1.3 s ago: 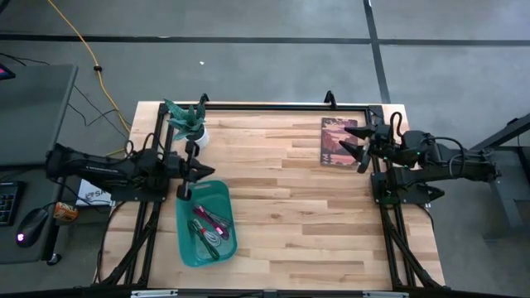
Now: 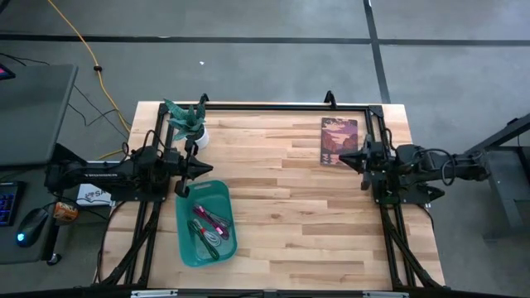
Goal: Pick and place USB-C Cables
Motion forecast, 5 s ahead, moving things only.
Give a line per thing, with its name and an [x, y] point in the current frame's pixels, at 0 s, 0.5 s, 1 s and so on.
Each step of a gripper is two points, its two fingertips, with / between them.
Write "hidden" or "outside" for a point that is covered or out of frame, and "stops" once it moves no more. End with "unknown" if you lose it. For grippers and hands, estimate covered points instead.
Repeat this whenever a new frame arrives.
robot's left gripper: [213, 168]/[213, 168] [213, 168]/[213, 168] [213, 169]/[213, 169] [213, 169]/[213, 169] [208, 172]/[208, 172] [203, 189]/[203, 189] stops
robot's right gripper: [339, 158]/[339, 157] [339, 162]/[339, 162] [334, 170]/[334, 170] stops

